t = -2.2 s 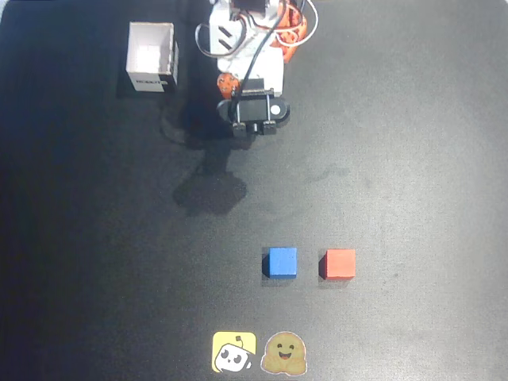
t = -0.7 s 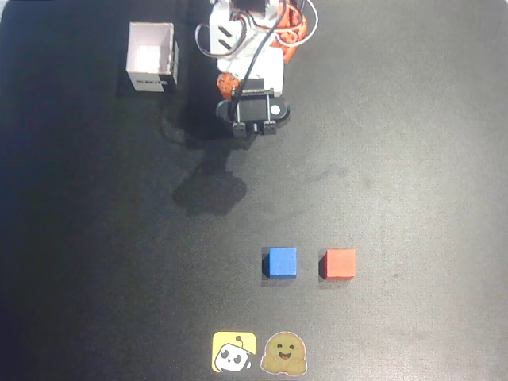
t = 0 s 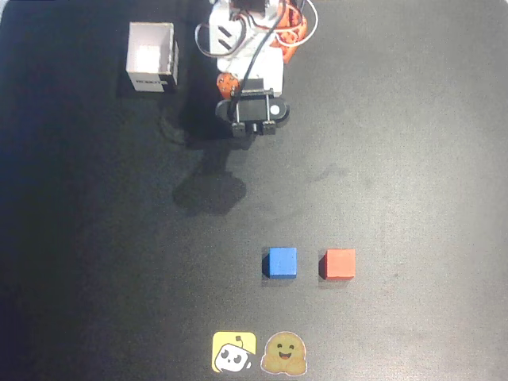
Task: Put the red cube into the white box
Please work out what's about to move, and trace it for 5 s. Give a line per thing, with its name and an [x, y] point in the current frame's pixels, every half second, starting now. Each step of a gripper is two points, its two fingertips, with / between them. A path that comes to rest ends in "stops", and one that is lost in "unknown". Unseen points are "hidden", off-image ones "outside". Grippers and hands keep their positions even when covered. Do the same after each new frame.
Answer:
gripper: [252, 133]/[252, 133] [250, 139]/[249, 139] [251, 152]/[250, 152] [299, 199]/[298, 199] [343, 227]/[342, 228] [351, 235]/[349, 235] [343, 248]/[340, 248] [352, 255]/[342, 256] [366, 260]/[338, 263] [365, 263]/[334, 266] [378, 267]/[346, 270]

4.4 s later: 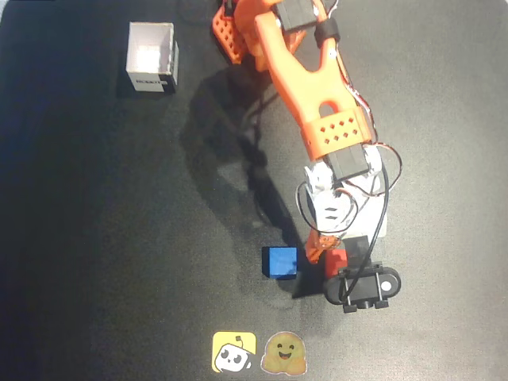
red cube: [340, 264] [341, 264] [341, 263] [331, 259] [320, 255] [287, 240] [239, 215] [210, 201] hidden hidden hidden
gripper: [364, 261]/[334, 264] [380, 266]/[347, 269] [370, 270]/[345, 272] [362, 272]/[345, 273] [355, 264]/[338, 265] [313, 254]/[295, 256] [275, 233]/[257, 235] [194, 204]/[174, 204] [154, 151]/[135, 147] [162, 108]/[144, 103] [148, 90]/[131, 83]

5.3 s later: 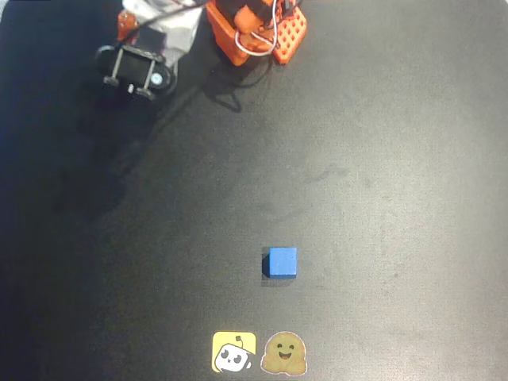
red cube: hidden hidden [148, 32] [148, 32] [151, 41] [152, 49] [152, 52] hidden [152, 54] stops
gripper: [152, 77]/[136, 70] [147, 55]/[131, 46] [148, 52]/[133, 43] [150, 55]/[135, 46] [146, 56]/[131, 44] [146, 59]/[127, 42] [135, 52]/[135, 52] [140, 105]/[140, 104] [231, 152]/[231, 152] [257, 132]/[257, 132] [257, 133]/[257, 133]

